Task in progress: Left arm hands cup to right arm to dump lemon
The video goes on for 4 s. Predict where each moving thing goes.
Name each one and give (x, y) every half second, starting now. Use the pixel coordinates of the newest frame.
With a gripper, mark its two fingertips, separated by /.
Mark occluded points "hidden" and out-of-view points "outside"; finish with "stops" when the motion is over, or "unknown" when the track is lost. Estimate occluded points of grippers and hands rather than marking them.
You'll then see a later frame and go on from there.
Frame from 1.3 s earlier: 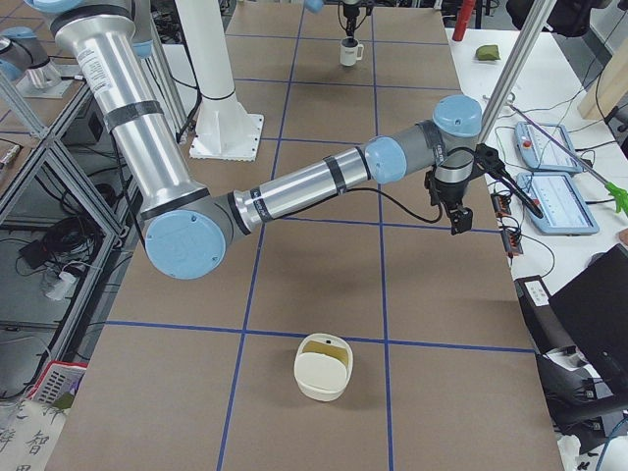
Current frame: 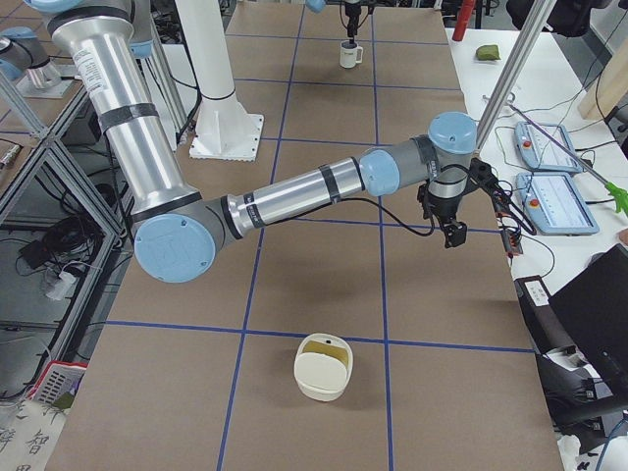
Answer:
robot's left gripper: (356, 34)/(353, 43) (363, 3)/(358, 14) outside outside stops
robot's right gripper: (427, 221)/(447, 248) (421, 242)/(438, 270) (402, 275)/(415, 306) (387, 282)/(395, 314) (380, 287)/(386, 321) stops

